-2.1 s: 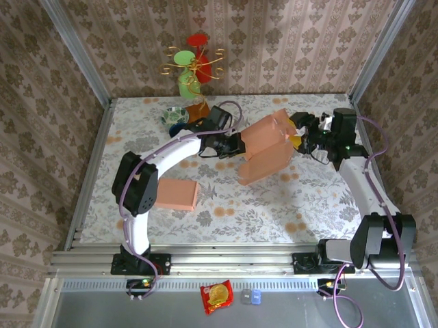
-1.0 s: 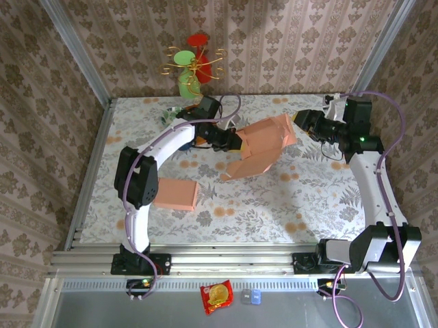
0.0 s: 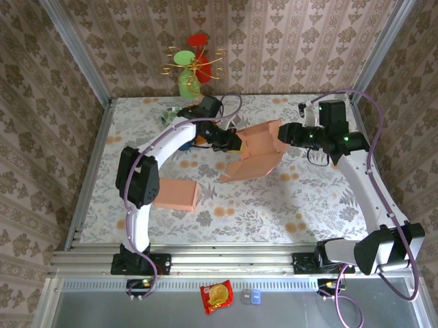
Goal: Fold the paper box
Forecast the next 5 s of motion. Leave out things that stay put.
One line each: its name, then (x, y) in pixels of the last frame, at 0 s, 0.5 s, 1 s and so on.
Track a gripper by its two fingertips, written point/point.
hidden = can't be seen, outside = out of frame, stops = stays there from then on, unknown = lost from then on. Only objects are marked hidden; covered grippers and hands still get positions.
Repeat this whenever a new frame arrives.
pink paper box with lid: (257, 151) (260, 154) (265, 158) (270, 160) (271, 161) (270, 163) (267, 170) (264, 178) (261, 179) (259, 181) (257, 181)
robot's left gripper: (242, 151)/(242, 151) (241, 151)/(241, 151) (242, 152)/(243, 152) (248, 152)/(248, 153) (248, 153)/(249, 153) (248, 152)/(249, 152) (249, 157)/(251, 157) (249, 169)/(251, 170) (249, 171)/(252, 171) (247, 174)/(249, 174) (245, 174)/(246, 174)
robot's right gripper: (278, 133)/(284, 134) (276, 138)/(283, 138) (283, 144)/(287, 143) (292, 144)/(293, 144) (291, 145)/(296, 145) (293, 141)/(296, 141) (293, 150)/(295, 150) (289, 162)/(290, 162) (288, 163)/(289, 163) (286, 165)/(287, 165) (283, 165)/(284, 165)

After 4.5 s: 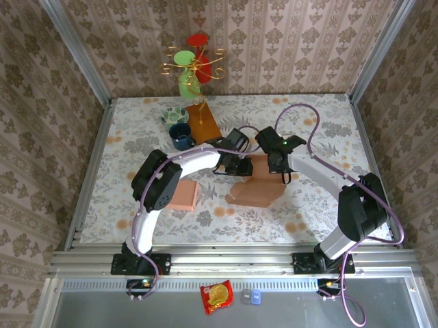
pink paper box with lid: (259, 181) (257, 181) (256, 180) (256, 179) (253, 178) (253, 179) (254, 179) (256, 178) (262, 175) (274, 170) (280, 171)
robot's left gripper: (247, 173)/(249, 173) (245, 174)/(246, 174) (239, 170)/(245, 170) (240, 163)/(246, 163) (241, 160)/(244, 160) (239, 161)/(241, 161) (237, 156)/(244, 156) (238, 157)/(243, 157) (232, 144)/(243, 145) (217, 147)/(226, 146) (237, 167)/(244, 166)
robot's right gripper: (286, 165)/(287, 165) (283, 165)/(284, 165) (282, 165)/(284, 165) (282, 164)/(283, 164) (280, 164)/(281, 164) (279, 164)/(280, 164) (280, 164)/(281, 164) (280, 164)/(282, 164) (285, 164)/(286, 165) (297, 181)/(298, 182) (290, 192)/(291, 194)

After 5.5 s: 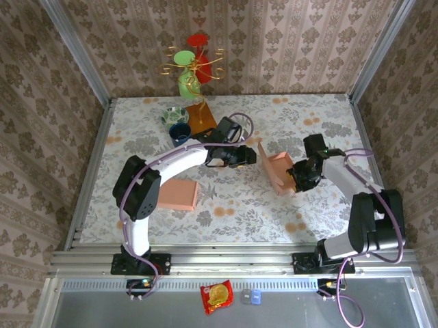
pink paper box with lid: (279, 171) (281, 171) (281, 170) (281, 167) (280, 163) (278, 160) (275, 165) (276, 164) (276, 164) (278, 165) (279, 168)
robot's left gripper: (248, 163)/(255, 162) (249, 163)/(257, 162) (253, 164)/(260, 163) (252, 165)/(260, 163) (252, 166)/(260, 165) (238, 163)/(245, 162) (236, 168)/(244, 167) (246, 186)/(256, 185) (254, 185)/(263, 183) stops
robot's right gripper: (289, 178)/(293, 187) (299, 161)/(310, 168) (296, 168)/(305, 172) (290, 164)/(298, 167) (289, 166)/(296, 168) (295, 177)/(296, 177) (279, 188)/(280, 191) (274, 181)/(277, 191) (280, 169)/(285, 179) (283, 169)/(289, 178) (284, 169)/(290, 178)

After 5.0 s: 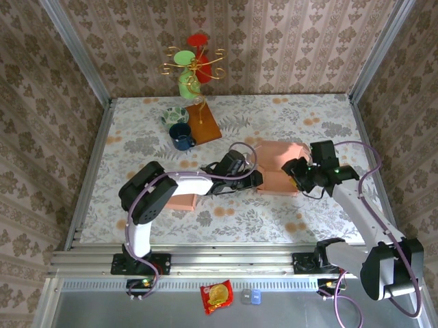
robot's right gripper: (284, 170)/(290, 179) (297, 180)/(305, 187) (297, 181)/(305, 186) (297, 182)/(304, 187) (297, 182)/(303, 186) (297, 184)/(302, 187) (296, 186)/(301, 189) (294, 186)/(298, 189) (294, 187)/(297, 190) (294, 188)/(295, 189) (293, 188)/(293, 188)

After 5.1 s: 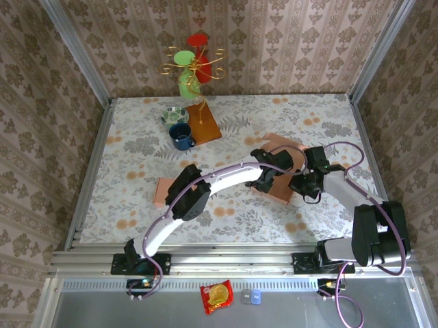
pink paper box with lid: (279, 169) (277, 169) (276, 169) (273, 167) (258, 162) (255, 164) (253, 163) (254, 163) (256, 163) (256, 164) (255, 160)
robot's left gripper: (253, 181)/(257, 184) (255, 173)/(260, 176) (255, 173)/(255, 173) (254, 172)/(254, 173) (235, 167)/(235, 168) (230, 163)/(237, 166) (223, 140)/(230, 143) (231, 141)/(236, 146) (236, 146)/(240, 149) (240, 148)/(240, 148) (240, 143)/(240, 143)
robot's right gripper: (293, 188)/(293, 188) (291, 188)/(291, 188) (291, 188)/(291, 188) (289, 187)/(290, 187) (275, 172)/(283, 177) (277, 163)/(287, 167) (278, 157)/(287, 160) (278, 160)/(287, 163) (278, 159)/(284, 161) (277, 159)/(280, 160) (277, 158)/(278, 158)

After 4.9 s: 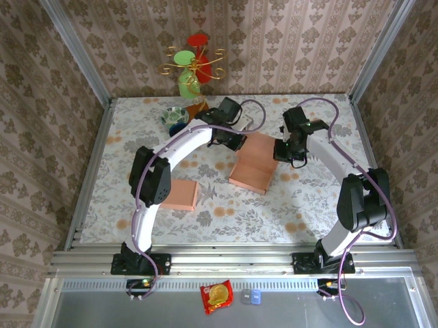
pink paper box with lid: (255, 162) (256, 151) (254, 150) (252, 153) (250, 156) (252, 159) (255, 160) (258, 159) (258, 159) (258, 161) (256, 163)
robot's left gripper: (240, 144)/(240, 145) (239, 134)/(240, 134) (237, 136)/(238, 136) (237, 139)/(237, 139) (236, 141)/(236, 141) (238, 145)/(238, 145) (238, 146)/(239, 146) stops
robot's right gripper: (278, 159)/(279, 159) (275, 145)/(275, 145) (271, 145)/(272, 145) (270, 149)/(271, 149) (270, 152)/(270, 152) (260, 155)/(272, 157) (255, 160)/(269, 167) (280, 138)/(288, 150) (285, 137)/(289, 148) (276, 146)/(279, 157) (273, 150)/(276, 159)

